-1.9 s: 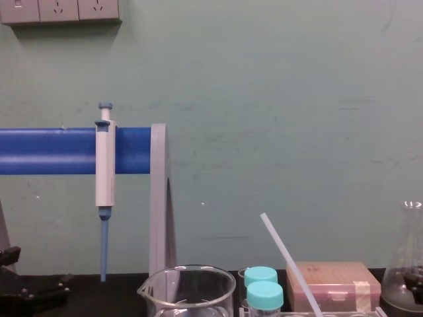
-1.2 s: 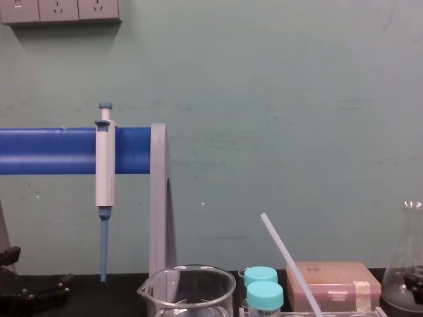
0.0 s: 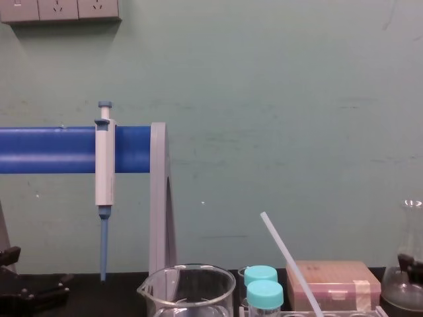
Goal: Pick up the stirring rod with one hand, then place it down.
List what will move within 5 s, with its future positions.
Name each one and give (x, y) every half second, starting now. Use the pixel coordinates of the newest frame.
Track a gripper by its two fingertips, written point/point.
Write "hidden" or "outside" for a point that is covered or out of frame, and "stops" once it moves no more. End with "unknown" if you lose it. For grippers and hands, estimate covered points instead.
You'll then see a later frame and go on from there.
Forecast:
white translucent stirring rod: (307, 291) (307, 291) (307, 291) (307, 291) (307, 291) (307, 291) (307, 291) (310, 289) (311, 278) (315, 248) (329, 200)
right black gripper: (401, 261)/(422, 250) (349, 254)/(376, 244) (297, 247)/(330, 238) (255, 243)/(292, 235) (252, 252)/(289, 242) (257, 249)/(283, 242) (263, 247)/(279, 242) (271, 243)/(277, 241) (274, 230)/(280, 228) (286, 195)/(293, 192) (301, 147)/(309, 143)

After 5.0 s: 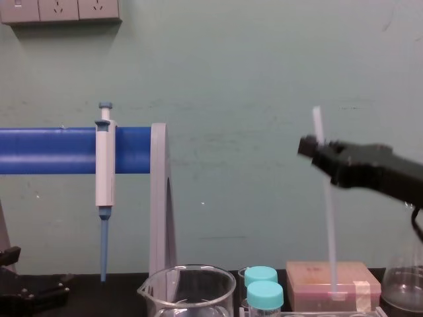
white translucent stirring rod: (329, 200) (349, 167) (357, 156) (357, 158) (357, 161) (355, 163) (353, 165) (353, 164) (353, 163) (352, 165) (343, 181)
right black gripper: (301, 147)/(309, 143) (325, 114)/(333, 111) (334, 103)/(342, 101) (333, 106)/(341, 103) (333, 109)/(341, 105) (331, 111)/(339, 108) (329, 112)/(337, 109) (329, 111)/(337, 109) (330, 110)/(338, 108) (328, 113)/(336, 110) (319, 127)/(327, 124)

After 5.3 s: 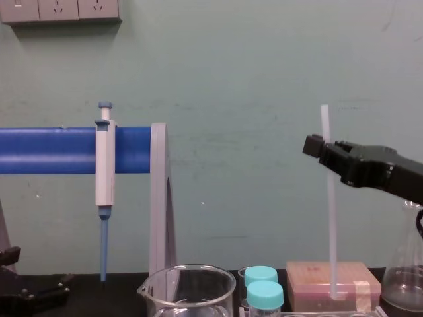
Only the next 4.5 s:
white translucent stirring rod: (331, 201) (324, 235) (322, 261) (325, 276) (323, 278) (318, 280) (313, 290) stops
right black gripper: (307, 145)/(314, 142) (297, 178)/(304, 176) (295, 204)/(302, 201) (297, 221)/(304, 217) (295, 223)/(308, 219) (290, 223)/(311, 217) (281, 224)/(314, 215) (289, 225)/(328, 214) (331, 232)/(367, 221) (372, 238)/(407, 227)

